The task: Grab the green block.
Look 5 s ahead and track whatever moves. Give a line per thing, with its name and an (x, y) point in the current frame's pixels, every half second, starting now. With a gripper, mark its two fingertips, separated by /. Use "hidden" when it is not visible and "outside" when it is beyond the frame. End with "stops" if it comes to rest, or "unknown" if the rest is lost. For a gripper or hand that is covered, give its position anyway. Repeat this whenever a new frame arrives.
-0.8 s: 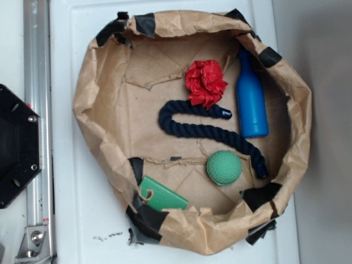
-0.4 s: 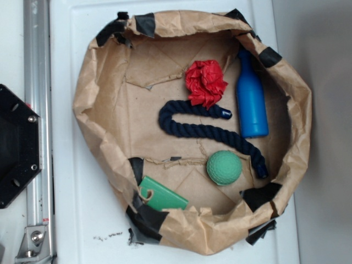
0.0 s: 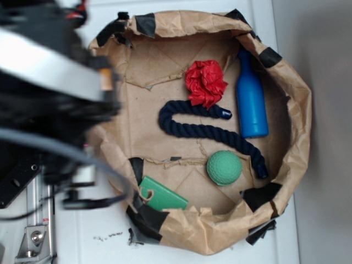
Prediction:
black robot gripper: (55, 104)/(102, 107) (109, 100)/(155, 106) (162, 96)/(209, 104) (169, 127)/(217, 135) (169, 153)/(218, 159) (163, 156)/(212, 161) (151, 156)/(199, 162) (142, 157)/(189, 164) (144, 163)/(188, 175) (161, 174)/(206, 183) (151, 173)/(195, 180)

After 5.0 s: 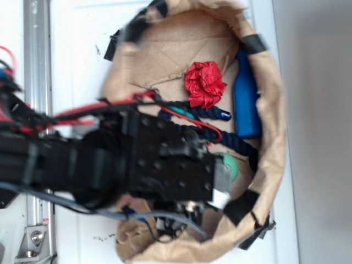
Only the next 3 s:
green block: hidden (156, 178) (156, 178) (157, 178) hidden hidden (147, 155)
black robot gripper: (151, 173)/(195, 180) (142, 127)/(186, 135) (140, 127)/(186, 134) (149, 145)/(193, 152) (153, 157)/(195, 164) (153, 160)/(194, 167) (149, 137)/(190, 144)

